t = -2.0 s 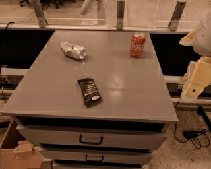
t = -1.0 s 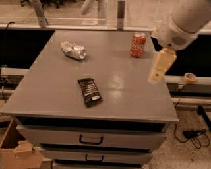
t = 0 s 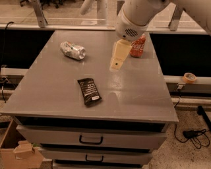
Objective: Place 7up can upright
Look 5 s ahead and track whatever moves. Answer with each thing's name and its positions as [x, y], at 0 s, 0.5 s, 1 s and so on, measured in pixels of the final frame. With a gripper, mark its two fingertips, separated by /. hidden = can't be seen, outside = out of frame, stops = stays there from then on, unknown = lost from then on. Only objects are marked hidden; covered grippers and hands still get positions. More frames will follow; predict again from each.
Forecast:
silver 7up can: [73, 50] [73, 50] [73, 50] [73, 50] [73, 50] [73, 50] [74, 50] [78, 44] [81, 43] [86, 41] [90, 40]
robot gripper with yellow fingers: [114, 70]/[119, 32] [107, 68]/[113, 32] [84, 62]/[91, 32] [66, 58]/[76, 34] [64, 57]/[73, 38] [61, 57]/[71, 42] [61, 54]/[69, 44] [63, 46]/[71, 35] [65, 44]/[72, 33] [71, 38]/[78, 29] [75, 36]/[82, 26]

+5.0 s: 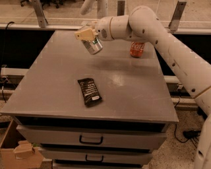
silver 7up can: [90, 40] [104, 38] [119, 41] [122, 48] [124, 52] [124, 56] [124, 57] [122, 57] [122, 59] stops
robot gripper with yellow fingers: [75, 36]/[82, 26] [90, 34]/[96, 25] [106, 36]/[111, 26] [110, 44]/[115, 33] [112, 49]/[117, 38] [114, 52]/[119, 41] [113, 53]/[118, 42] [111, 55]/[116, 41] [112, 60]/[120, 38] [116, 61]/[128, 30] [131, 38]/[143, 13]

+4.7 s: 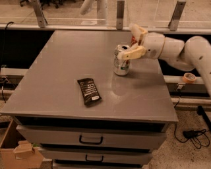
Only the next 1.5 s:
robot gripper with yellow fingers: [119, 57]/[131, 25] [137, 28]/[149, 6] [147, 15]/[158, 0] [152, 9]/[163, 0]

